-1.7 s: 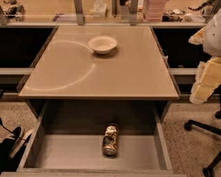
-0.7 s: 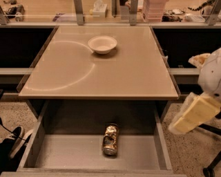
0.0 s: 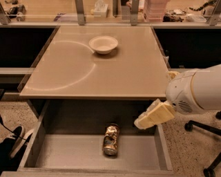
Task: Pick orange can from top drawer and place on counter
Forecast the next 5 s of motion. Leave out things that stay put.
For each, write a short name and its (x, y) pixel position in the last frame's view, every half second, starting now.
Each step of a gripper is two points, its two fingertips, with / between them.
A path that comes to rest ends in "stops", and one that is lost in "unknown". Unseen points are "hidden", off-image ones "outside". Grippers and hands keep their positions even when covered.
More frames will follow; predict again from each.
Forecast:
robot gripper: (136, 124)/(167, 74) (133, 122)/(168, 74) (121, 126)/(157, 81) (110, 132)/(146, 89) (110, 131)/(147, 88) (104, 136)/(138, 95) (99, 142)/(131, 105) (98, 146)/(128, 111) (98, 146)/(129, 112) (99, 150)/(127, 121) (99, 153)/(126, 127)

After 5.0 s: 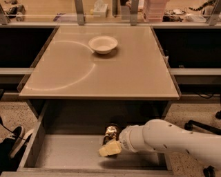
orange can: (111, 139) (111, 139) (112, 137) (112, 135) (110, 134) (109, 131) (116, 125) (127, 126) (135, 130) (138, 129) (136, 117)
robot gripper: (99, 153)/(126, 127) (99, 153)/(126, 130) (101, 150)/(122, 133) (103, 147)/(117, 135) (103, 146)/(116, 134) (104, 141)/(116, 129) (114, 135)/(124, 121) (127, 137)/(136, 119) (136, 141)/(144, 121) (139, 141)/(147, 120) (138, 128)/(146, 106)

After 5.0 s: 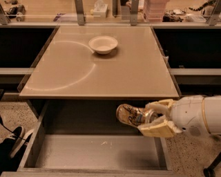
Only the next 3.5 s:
orange can: (136, 117) (132, 98) (128, 88) (125, 83) (121, 78) stops
robot gripper: (138, 128)/(146, 106) (135, 109)/(141, 87) (131, 98)/(137, 78) (126, 91)/(134, 74) (122, 85)/(131, 69) stops

